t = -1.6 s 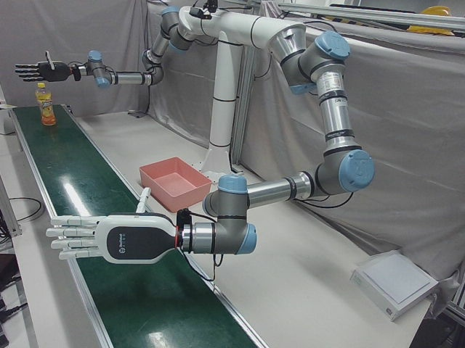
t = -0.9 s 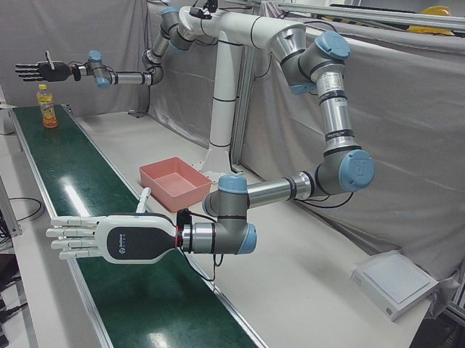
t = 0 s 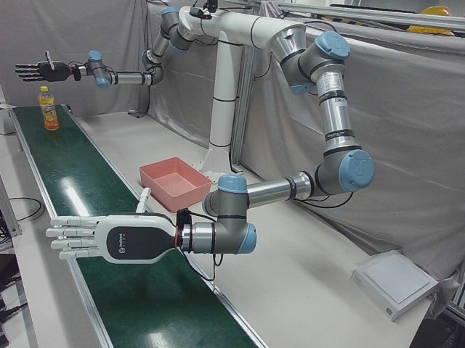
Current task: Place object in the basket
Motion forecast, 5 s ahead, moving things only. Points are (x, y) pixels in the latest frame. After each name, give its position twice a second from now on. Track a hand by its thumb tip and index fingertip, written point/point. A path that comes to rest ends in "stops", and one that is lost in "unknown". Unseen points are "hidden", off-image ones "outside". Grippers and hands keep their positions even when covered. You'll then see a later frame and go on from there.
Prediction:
orange drink bottle with yellow cap: (48, 109) (49, 111) (50, 112) (52, 114) (53, 115) (53, 117) (54, 118) (56, 120) (57, 122) (58, 124) (60, 125)

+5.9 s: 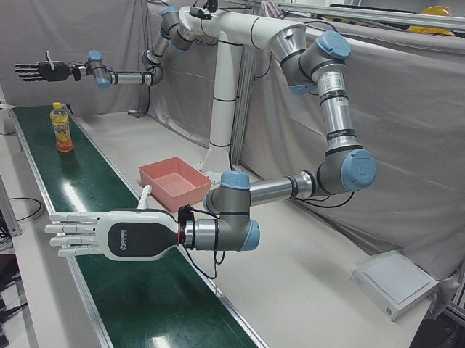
orange drink bottle with yellow cap: (62, 128) (63, 130) (64, 132) (65, 134) (66, 136) (67, 138) (69, 140) (70, 142) (72, 144) (74, 146) (75, 148)

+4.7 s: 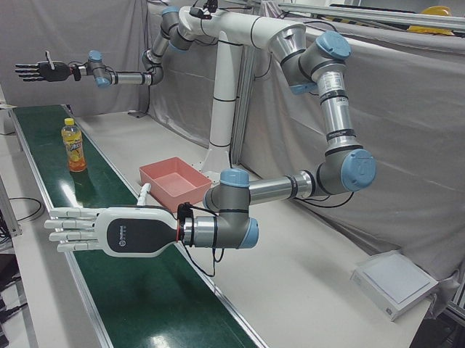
orange drink bottle with yellow cap: (74, 146) (76, 149) (77, 151) (79, 154) (81, 156) (82, 159) (84, 162) (86, 165) (88, 168) (90, 171) (92, 174)
right robot hand: (147, 184)/(50, 212) (147, 184)/(50, 212) (148, 184)/(50, 213) (148, 185)/(51, 214) (149, 186)/(52, 215) (148, 183)/(52, 210) (147, 181)/(55, 206) (144, 178)/(61, 200) (140, 168)/(63, 189) (136, 160)/(61, 180) (130, 158)/(55, 178)

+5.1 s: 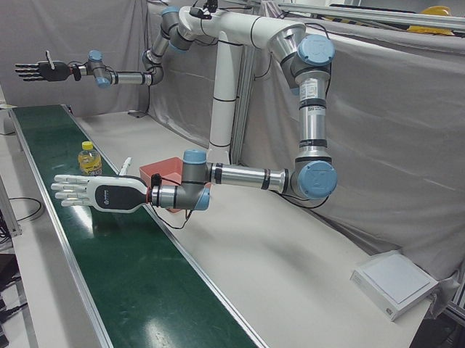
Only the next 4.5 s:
orange drink bottle with yellow cap: (92, 174) (94, 176) (101, 179) (110, 169) (122, 144) (139, 141) (157, 139) (167, 144) (176, 150) (179, 170)
right robot hand: (129, 158)/(54, 178) (124, 152)/(49, 166) (113, 157)/(67, 168) (115, 150)/(85, 157) (131, 127)/(103, 131) (148, 125)/(122, 129) (164, 124)/(140, 128) (173, 130)/(150, 134) (182, 136)/(160, 141) (192, 137)/(154, 146)

